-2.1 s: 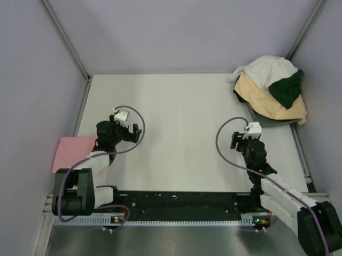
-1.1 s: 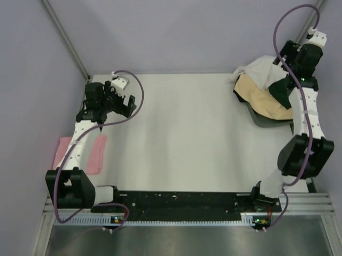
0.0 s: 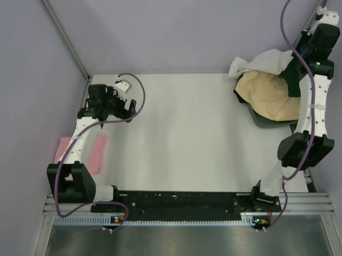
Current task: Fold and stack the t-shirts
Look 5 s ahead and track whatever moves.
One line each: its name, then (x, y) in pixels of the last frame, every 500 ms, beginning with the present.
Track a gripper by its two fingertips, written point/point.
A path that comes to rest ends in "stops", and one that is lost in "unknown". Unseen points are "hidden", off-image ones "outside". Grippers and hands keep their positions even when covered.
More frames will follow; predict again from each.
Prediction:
white t-shirt with green sleeves: (281, 68) (247, 90) (215, 127) (219, 133) (220, 133) (220, 132) (214, 121) (201, 108) (194, 114) (188, 101) (187, 66)
robot's left gripper: (122, 105)/(136, 113) (117, 100)/(133, 108) (109, 97)/(127, 105) (118, 102)/(133, 112) (184, 151)/(183, 169) (190, 169)/(188, 180) (167, 138)/(167, 138) (129, 91)/(129, 91) (87, 78)/(87, 78) (101, 54)/(101, 54) (84, 13)/(84, 13)
robot's right gripper: (298, 46)/(299, 46) (268, 5)/(269, 5) (233, 22)/(233, 22) (224, 85)/(242, 87) (245, 128)/(263, 135) (249, 147)/(263, 159) (244, 140)/(245, 141) (267, 86)/(268, 86) (290, 75)/(291, 75) (263, 36)/(264, 36) outside

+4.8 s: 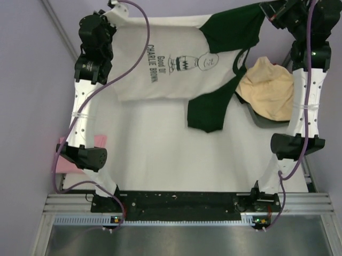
white t-shirt with green sleeves: (183, 64) (195, 71) (180, 119) (178, 117) (176, 112) stops
robot's left gripper: (91, 22)/(91, 22) (103, 60)/(103, 60) (113, 140)/(113, 140) (110, 135)/(110, 135) (113, 128)/(113, 128) (115, 128)/(115, 128) (115, 128)/(115, 128) (115, 128)/(115, 128) (115, 128)/(115, 128) (115, 125)/(115, 125) (116, 119)/(116, 119)
robot's right gripper: (261, 3)/(262, 3) (249, 58)/(249, 58) (226, 145)/(226, 145) (224, 127)/(224, 127) (220, 112)/(220, 112) (230, 121)/(239, 123) (223, 145)/(232, 148) (222, 141)/(231, 144) (227, 142)/(227, 142) (227, 124)/(227, 124) (220, 93)/(220, 93)

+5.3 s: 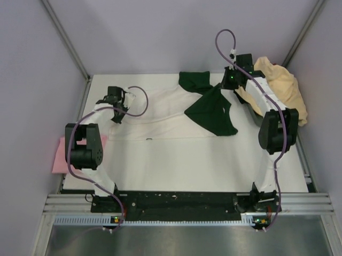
white t-shirt with green sleeves: (174, 109) (174, 109) (174, 109) (174, 109) (174, 109) (176, 117) (178, 129) (177, 133) (177, 135) stops
robot's left gripper: (117, 121)/(117, 121) (108, 115)/(111, 117) (109, 112)/(115, 116) (115, 132)/(120, 140) (118, 136)/(118, 136) (114, 136)/(114, 136) (108, 148)/(110, 150) (127, 125)/(128, 127) (205, 137)/(205, 140) (213, 144)/(213, 147) (213, 143)/(213, 143)
robot's right gripper: (220, 87)/(220, 87) (217, 89)/(218, 89) (213, 80)/(222, 83) (228, 117)/(241, 117) (231, 131)/(233, 132) (239, 135)/(239, 136) (241, 155)/(242, 155) (255, 125)/(257, 126) (230, 155)/(230, 155) (233, 158)/(233, 158) (232, 158)/(232, 158)

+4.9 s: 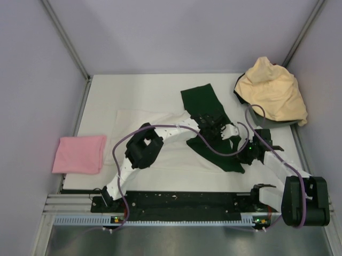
robot's left gripper: (213, 144)/(213, 144) (213, 139)/(215, 147) (216, 140)/(217, 144) (216, 143)/(216, 143) (209, 131)/(209, 131) (217, 137)/(218, 145) (215, 141)/(215, 141) (214, 140)/(214, 140) (209, 130)/(209, 130) (188, 118)/(188, 118) (184, 116)/(188, 120)

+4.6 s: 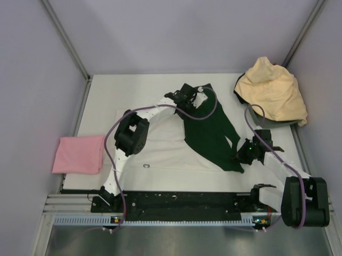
white t-shirt with green sleeves: (176, 136) (176, 136) (176, 136) (176, 136) (176, 136) (176, 136) (175, 136) (173, 141) (172, 145) (172, 148) (173, 148)
robot's left gripper: (187, 118)/(187, 118) (182, 114)/(186, 120) (128, 90)/(135, 97) (115, 103)/(121, 111) (119, 108)/(123, 116) (122, 115)/(122, 115) (121, 112)/(121, 112) (116, 119)/(116, 119) (113, 119)/(113, 119) (109, 133)/(111, 140) (117, 141)/(117, 147)
robot's right gripper: (233, 158)/(233, 158) (232, 155)/(235, 157) (224, 76)/(235, 79) (210, 88)/(219, 90) (203, 85)/(210, 87) (203, 88)/(203, 88) (202, 88)/(203, 88) (214, 115)/(215, 115) (222, 130)/(222, 130) (224, 153)/(224, 153) (224, 153)/(224, 153)

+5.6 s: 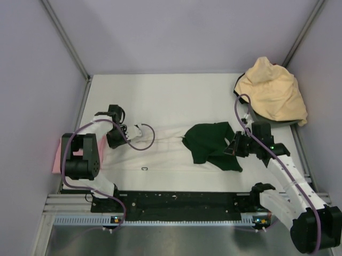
robot's left gripper: (114, 144)/(115, 148) (114, 146)/(115, 149) (114, 146)/(114, 146) (114, 138)/(115, 143) (116, 139)/(118, 150) (114, 143)/(114, 143) (112, 115)/(112, 115) (109, 137)/(109, 137) (108, 138)/(109, 145) (172, 121)/(171, 130) (201, 160)/(198, 169)
robot's right gripper: (224, 151)/(224, 151) (224, 151)/(225, 151) (225, 151)/(225, 151) (225, 150)/(226, 150) (226, 150)/(226, 150) (226, 151)/(227, 151) (227, 136)/(227, 136) (227, 147)/(227, 147) (230, 149)/(230, 149) stops

